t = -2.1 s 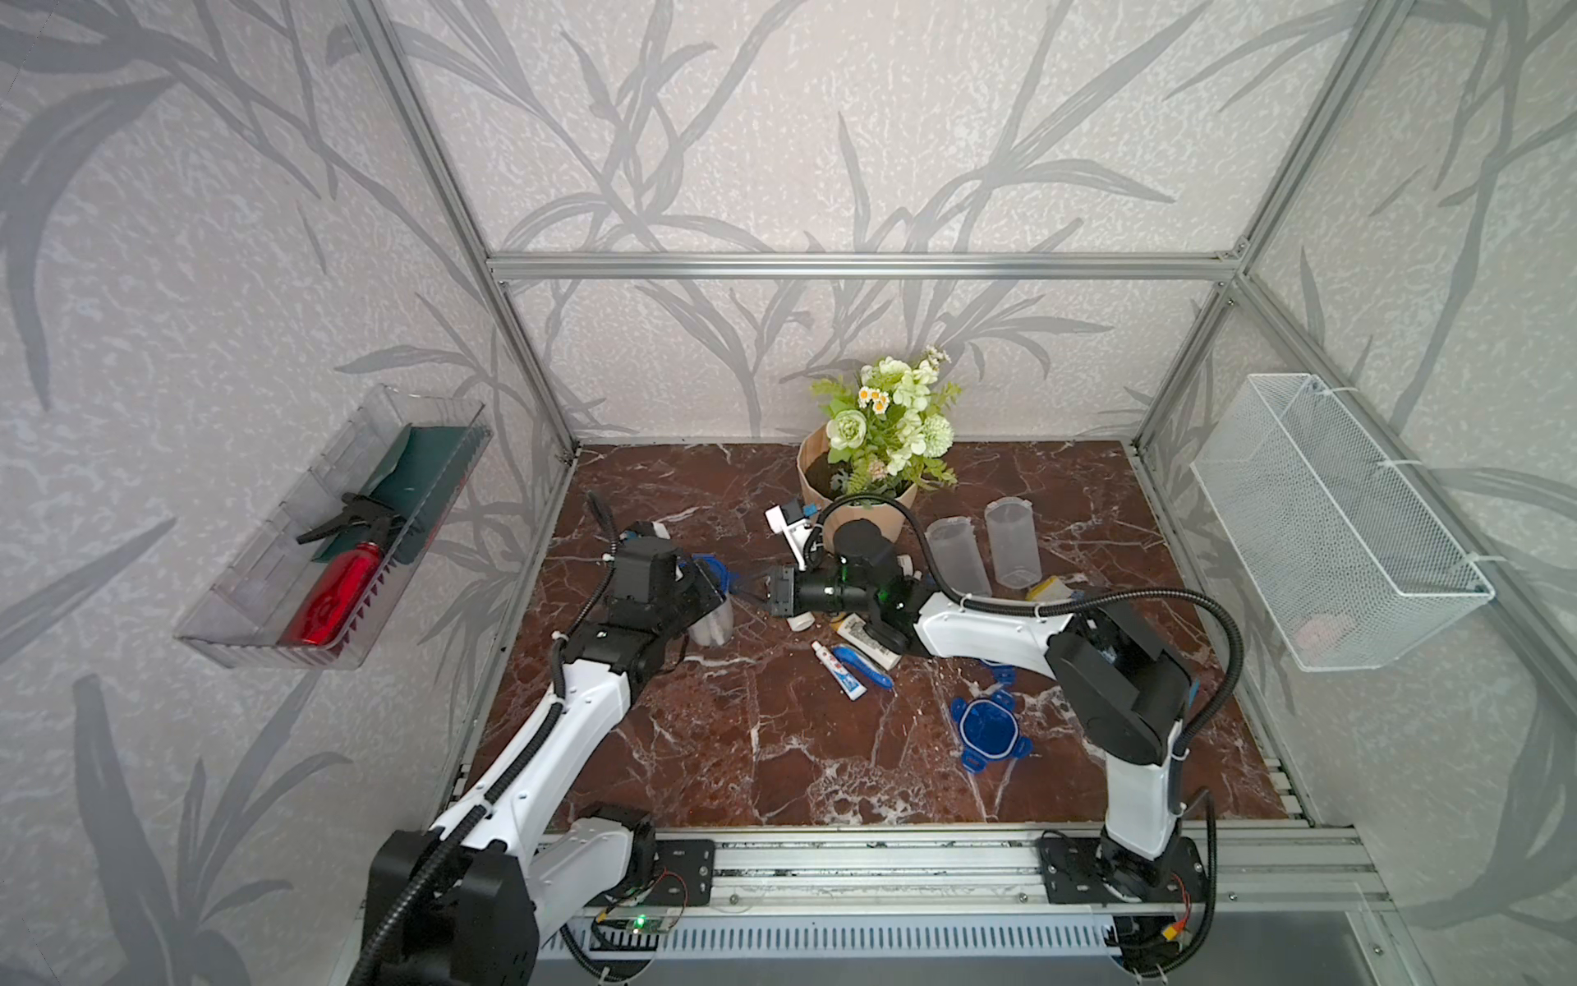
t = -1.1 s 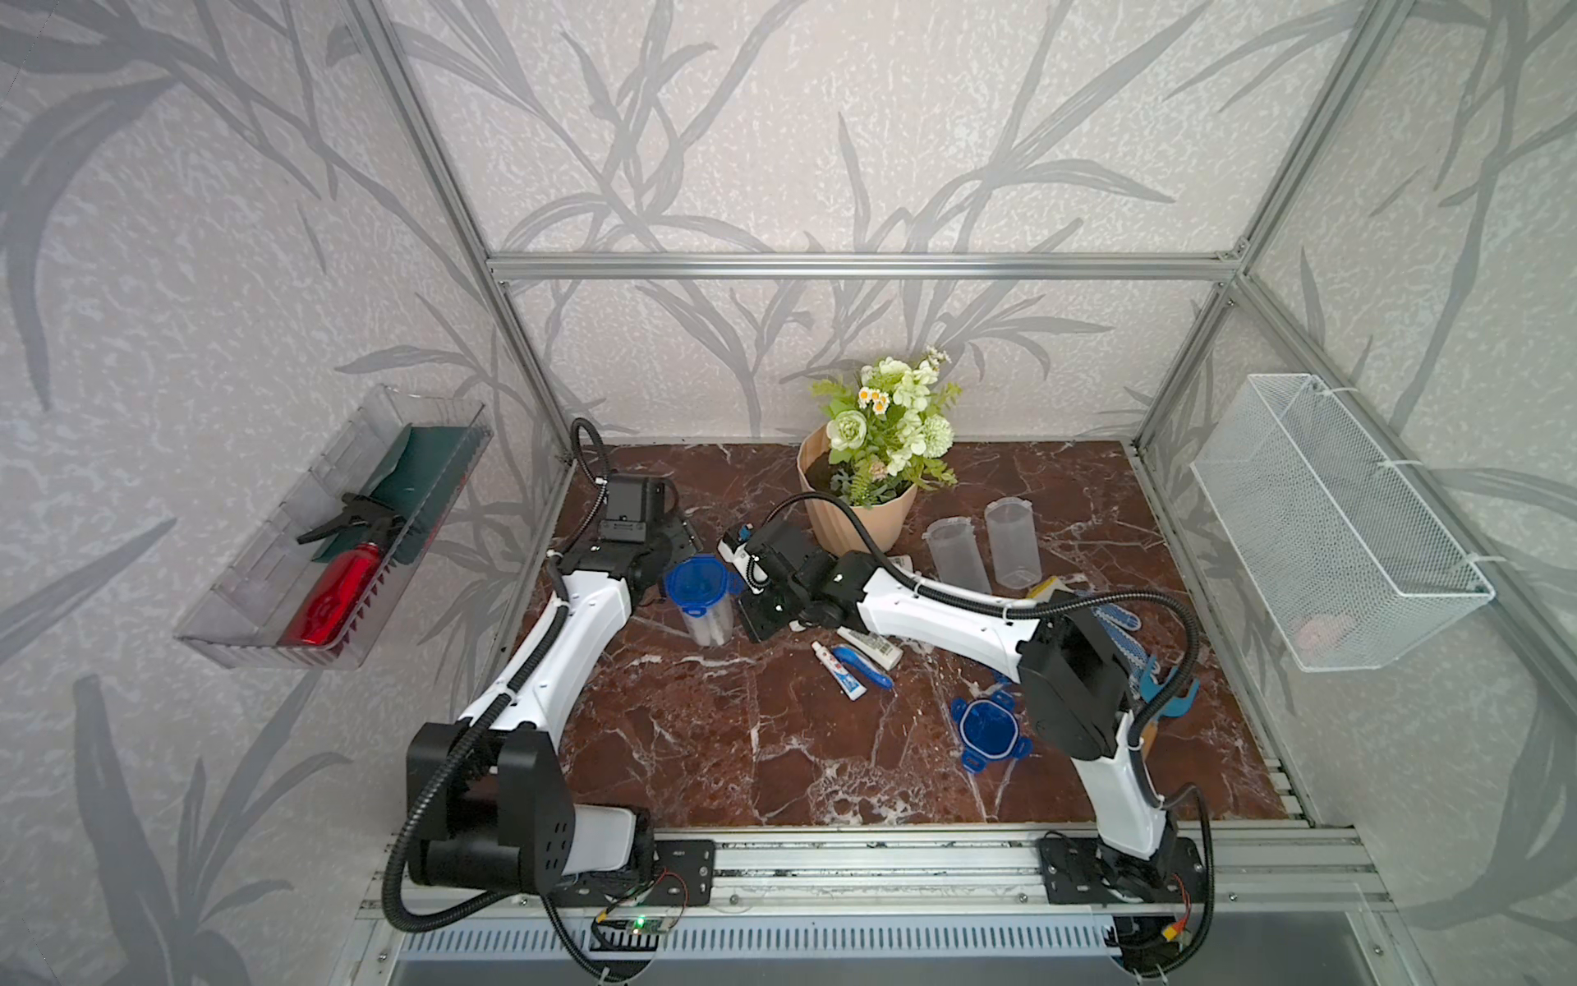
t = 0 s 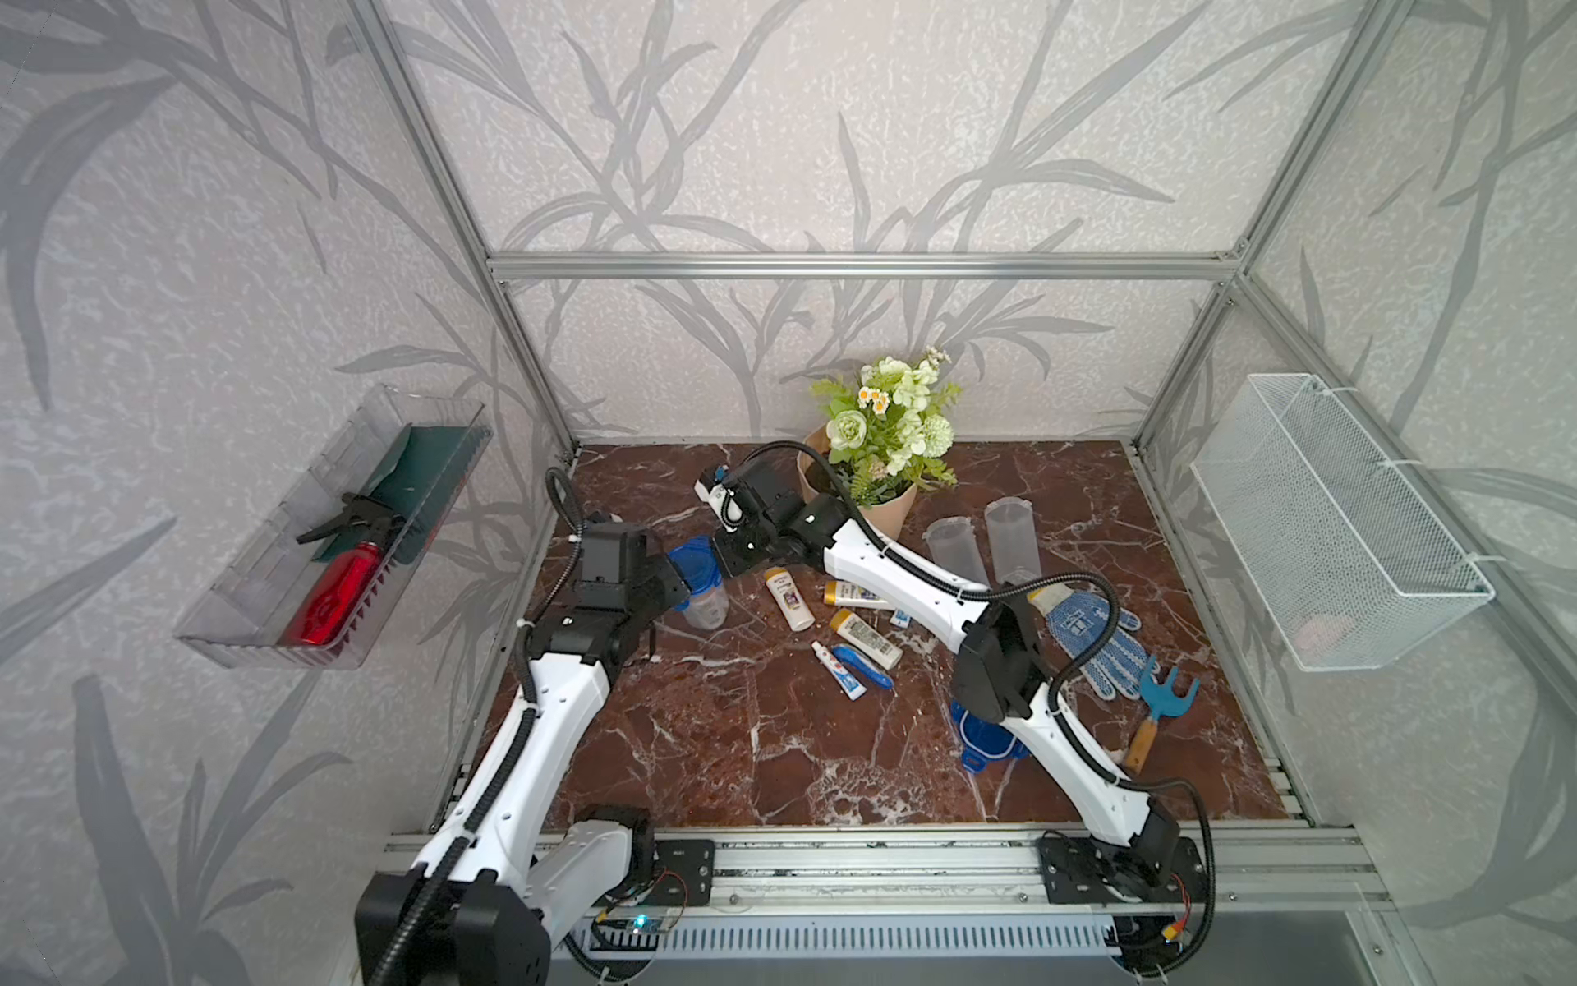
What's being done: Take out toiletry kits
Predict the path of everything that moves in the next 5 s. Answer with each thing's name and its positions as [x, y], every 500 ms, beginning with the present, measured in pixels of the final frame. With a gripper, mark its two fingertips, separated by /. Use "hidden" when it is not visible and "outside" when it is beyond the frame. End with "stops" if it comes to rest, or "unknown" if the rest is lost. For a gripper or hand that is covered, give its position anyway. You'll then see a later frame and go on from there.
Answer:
left gripper: [668, 569]/[690, 597] [675, 564]/[698, 588] [681, 557]/[705, 580] [683, 555]/[709, 576] [685, 555]/[713, 575] [685, 555]/[717, 576] [685, 555]/[717, 577] [683, 555]/[717, 579] [683, 559]/[717, 588] stops
right gripper: [715, 547]/[727, 572] [732, 570]/[740, 590] [728, 571]/[732, 586] [723, 574]/[726, 587] [720, 574]/[723, 587] [715, 574]/[718, 587] [715, 576]/[717, 589] [715, 581]/[717, 593] stops

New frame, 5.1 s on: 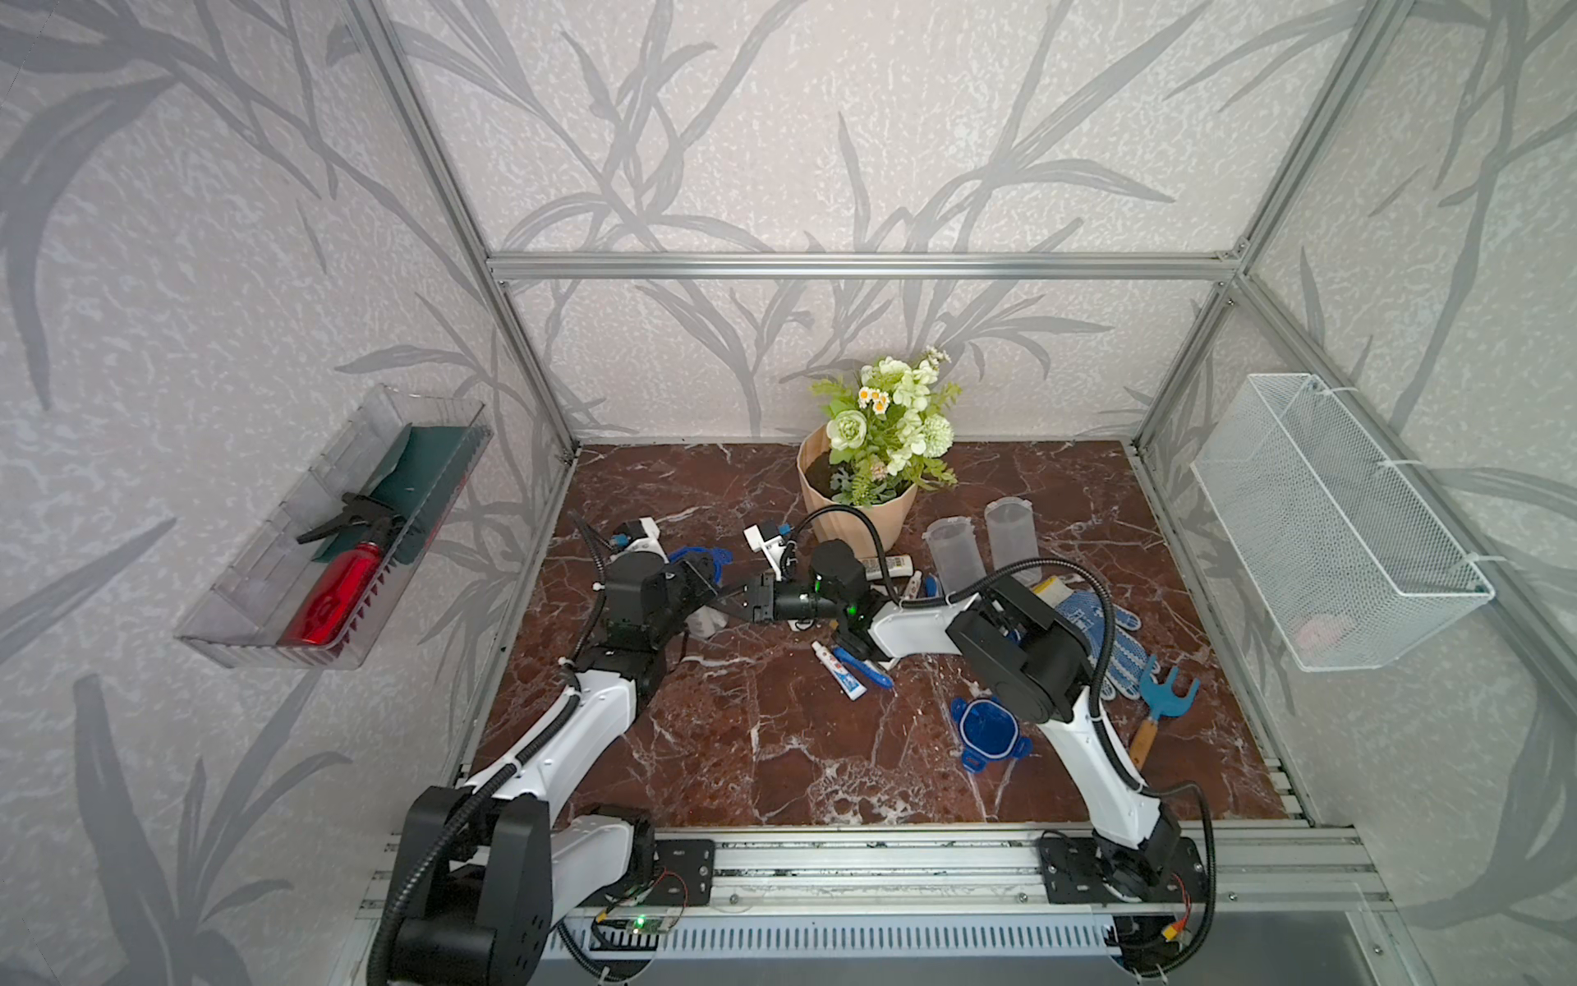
right gripper: [717, 589]/[719, 604] [705, 594]/[710, 614] [715, 587]/[719, 609] [729, 555]/[734, 569] [719, 555]/[724, 567] [712, 547]/[717, 562] [713, 553]/[718, 565] [714, 555]/[718, 567] [709, 553]/[714, 565] [707, 542]/[713, 554] [705, 526]/[710, 540]

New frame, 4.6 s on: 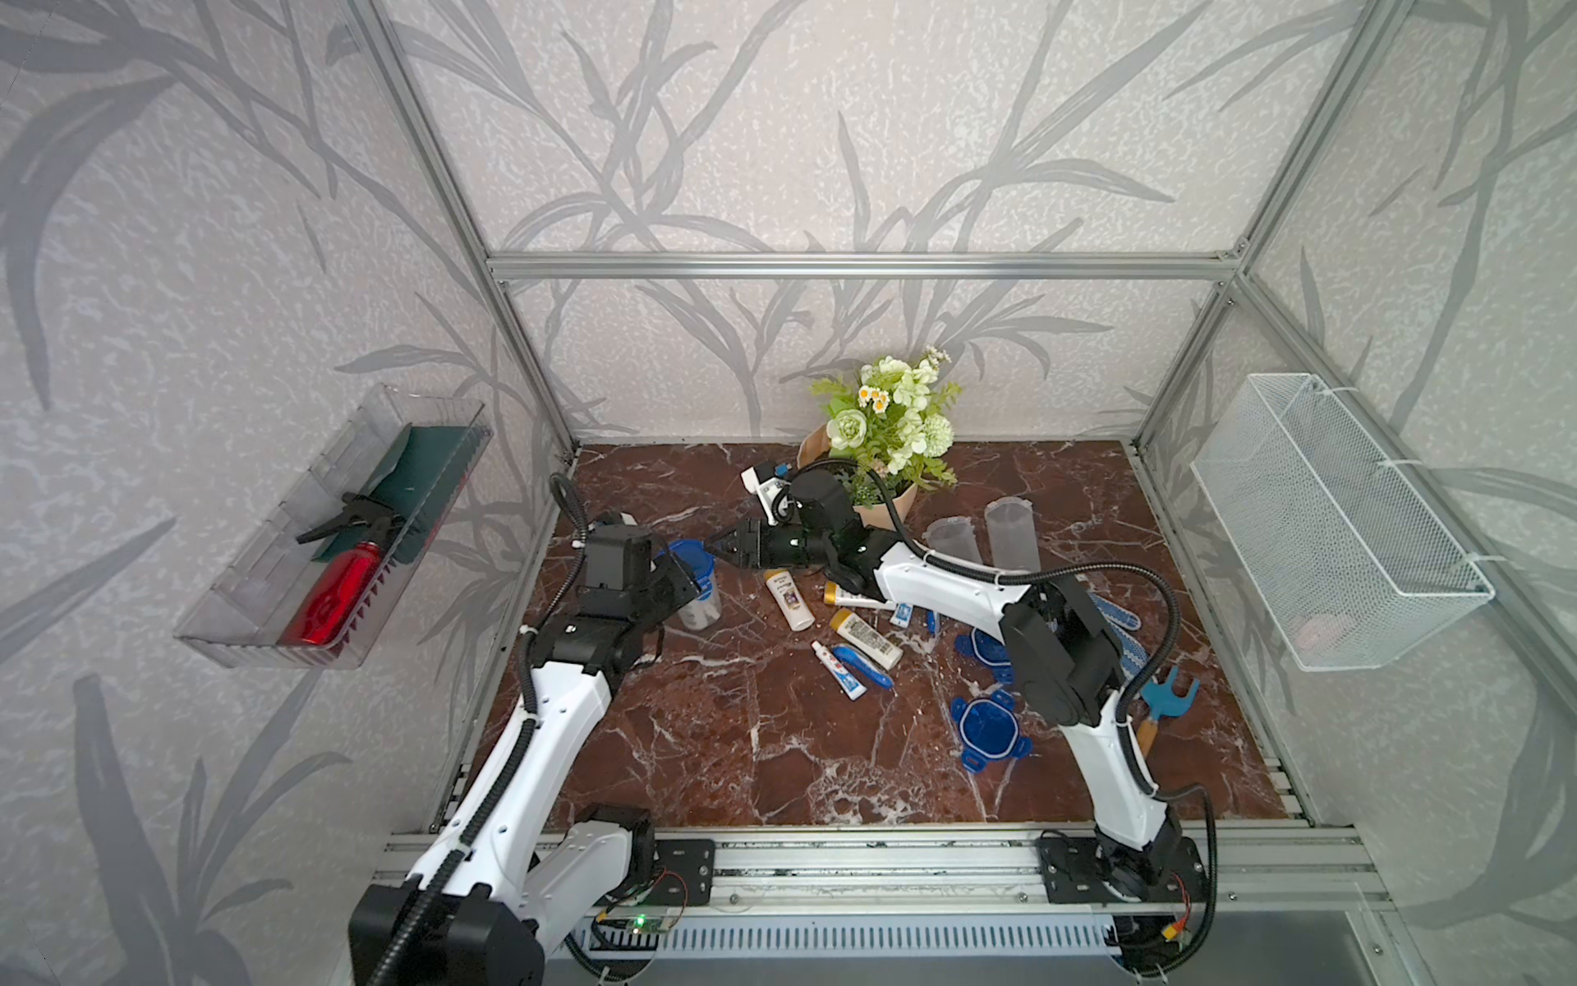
blue container lid: [687, 562] [690, 562] [687, 562] [687, 562] [687, 562] [685, 563] [685, 565] [685, 570] [705, 579] [826, 605] [923, 643]
right gripper: [707, 540]/[712, 552] [705, 523]/[710, 537] [702, 536]/[707, 548] [702, 540]/[707, 550] [703, 539]/[708, 549] [705, 537]/[710, 547] [704, 538]/[709, 548] [702, 542]/[707, 552] [716, 551]/[721, 561] [821, 595]/[827, 607] [908, 658]/[918, 669]

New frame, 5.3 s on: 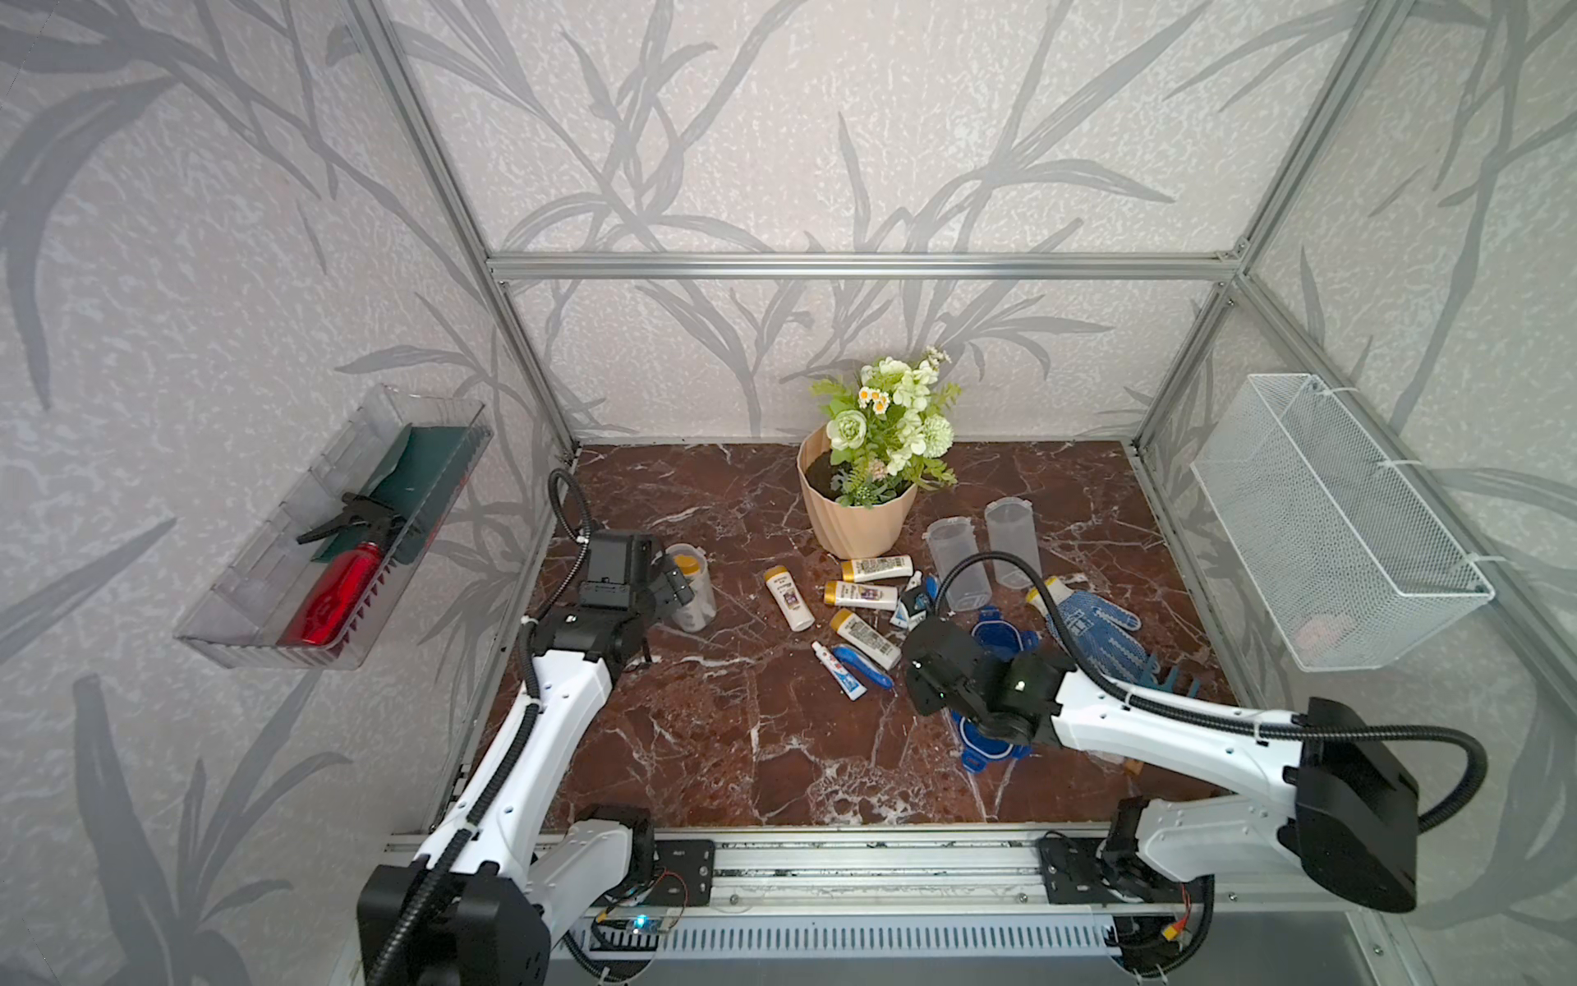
clear plastic container: [687, 589] [687, 589] [687, 589] [687, 589] [712, 584] [742, 577] [785, 599] [812, 624] [817, 629] [833, 637] [852, 666]
white bottle with yellow cap: [692, 589] [692, 589] [692, 589] [692, 589] [718, 583] [751, 575] [795, 596] [820, 619] [824, 624] [840, 633] [857, 661]
white bottle with yellow cap: [687, 601] [687, 601] [687, 601] [687, 601] [712, 597] [742, 591] [781, 616] [806, 638] [811, 641] [828, 650] [849, 678]
left gripper: [670, 567]/[692, 594] [674, 568]/[695, 594] [677, 571]/[695, 594] [682, 576]/[695, 594] [691, 577]/[702, 592] [701, 577]/[711, 590] [731, 600]/[738, 613] [756, 625]/[760, 636] [763, 628]/[765, 639] [759, 611]/[762, 625] [745, 601]/[752, 618]
right gripper: [914, 695]/[926, 705] [892, 714]/[908, 724] [885, 708]/[902, 722] [885, 685]/[904, 708] [873, 681]/[894, 709] [858, 682]/[882, 715] [841, 683]/[871, 722] [827, 669]/[853, 713] [827, 656]/[846, 701] [851, 661]/[864, 705] [880, 680]/[878, 730]

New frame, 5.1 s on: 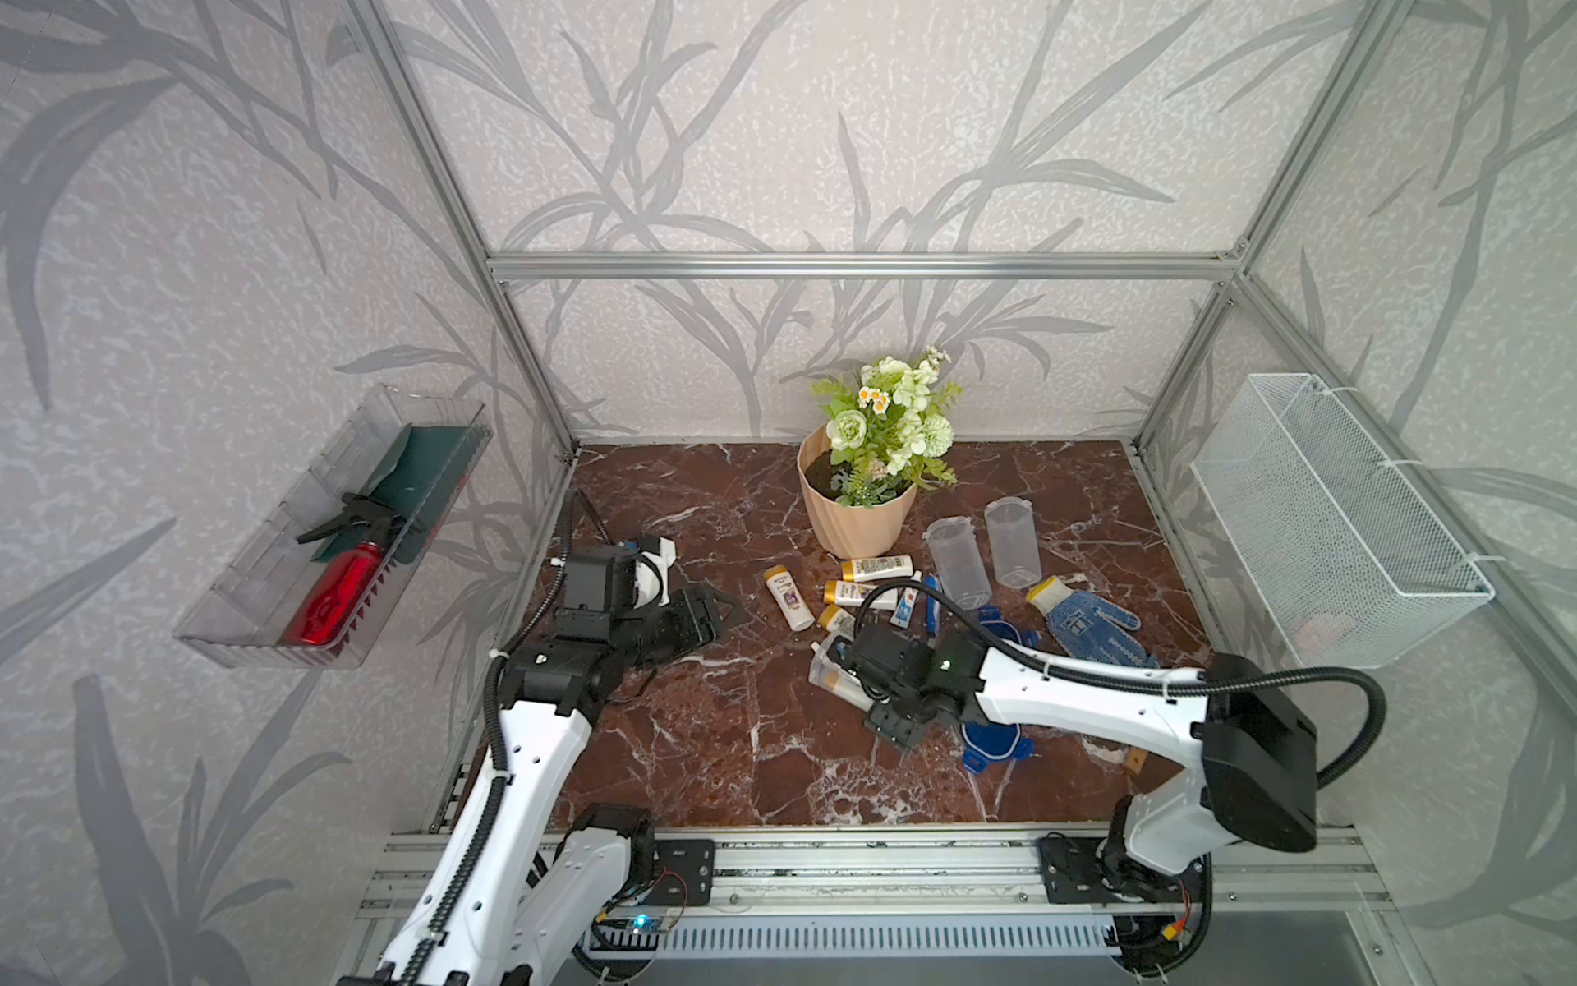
clear plastic container: [855, 673] [852, 685] [848, 688] [855, 683] [874, 669] [879, 647] [832, 632] [820, 634] stops
white bottle with yellow cap: [860, 668] [855, 680] [848, 683] [776, 644] [757, 630] stops
white bottle with yellow cap: [853, 685] [847, 696] [840, 698] [816, 677] stops
left gripper: [742, 601]/[749, 619] [740, 603]/[749, 620] [737, 604]/[747, 621] [737, 604]/[747, 621] [737, 603]/[747, 621] [741, 595]/[751, 614] [761, 571]/[772, 589] [784, 578]/[788, 598] [795, 586]/[797, 602] [790, 597]/[792, 611] [782, 623]/[782, 638]
right gripper: [885, 685]/[880, 737] [883, 692]/[873, 741] [880, 693]/[867, 737] [881, 684]/[868, 730] [903, 673]/[894, 723] [906, 654]/[899, 706] [860, 646]/[837, 694] [850, 648]/[824, 697] [847, 645]/[819, 692] [844, 639]/[816, 686] [870, 634]/[848, 680]

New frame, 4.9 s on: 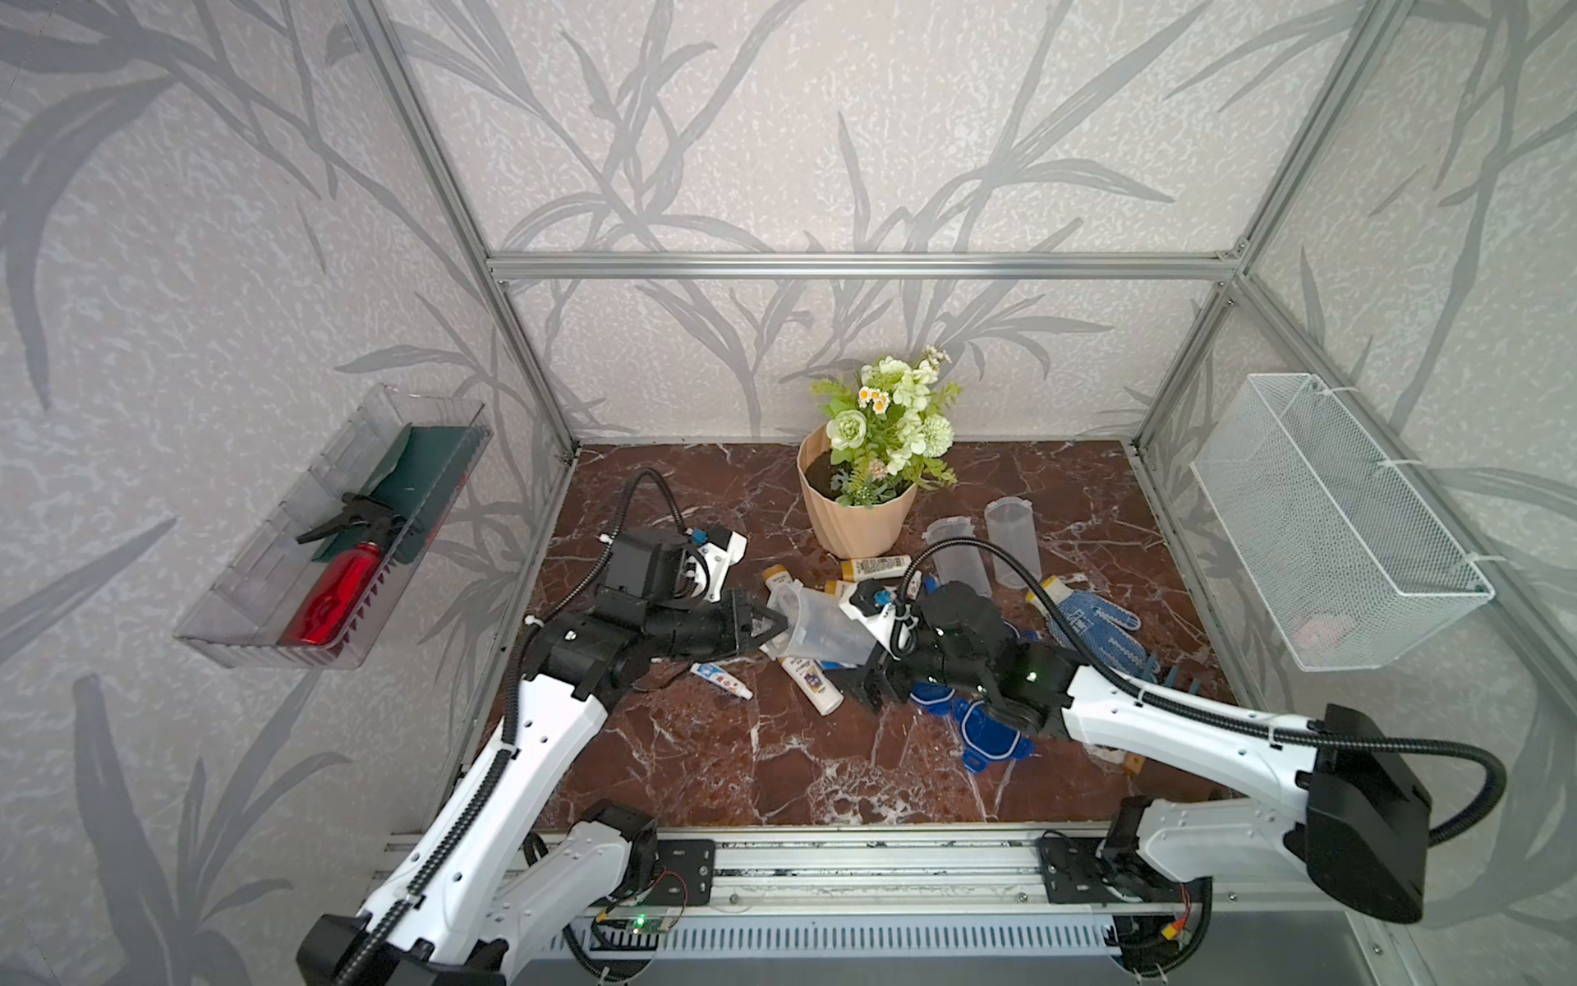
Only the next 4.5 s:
clear plastic container: [821, 626] [806, 666] [840, 727] stops
left gripper: [786, 616]/[786, 631] [766, 651]/[764, 668] [830, 707]/[818, 717] [850, 698]/[835, 705] [868, 684]/[846, 707] [792, 613]/[785, 650] [732, 592]/[734, 624] [689, 585]/[701, 615] [674, 576]/[689, 608] [673, 570]/[687, 602]
right gripper: [850, 634]/[825, 678] [949, 638]/[936, 688] [968, 631]/[959, 678] [971, 629]/[961, 675] [971, 629]/[961, 675] [978, 625]/[968, 670] [998, 616]/[995, 658] [1023, 606]/[1020, 642] [1026, 588]/[1021, 623] [1021, 574]/[1016, 611]

